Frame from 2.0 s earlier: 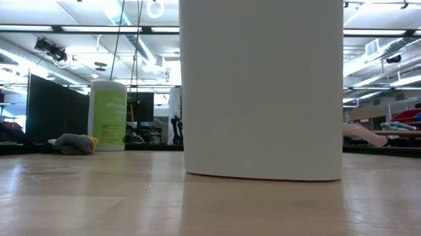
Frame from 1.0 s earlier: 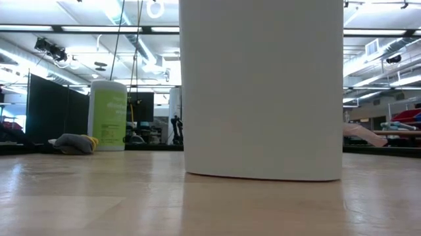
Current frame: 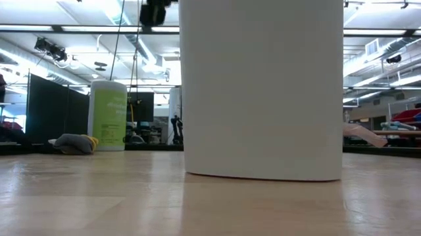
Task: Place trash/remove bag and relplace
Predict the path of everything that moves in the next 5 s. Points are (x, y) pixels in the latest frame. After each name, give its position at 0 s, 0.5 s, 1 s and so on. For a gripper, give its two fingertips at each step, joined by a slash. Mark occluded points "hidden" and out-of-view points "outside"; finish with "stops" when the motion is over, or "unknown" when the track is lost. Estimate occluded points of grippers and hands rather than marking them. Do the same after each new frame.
robot's left gripper: outside (201, 0)/outside outside outside outside (206, 2)/outside (209, 13)/(210, 9) (210, 17)/(211, 14) (212, 15)/(213, 12) stops
robot's right gripper: outside outside outside outside outside outside (306, 5)/(306, 5) outside outside outside outside

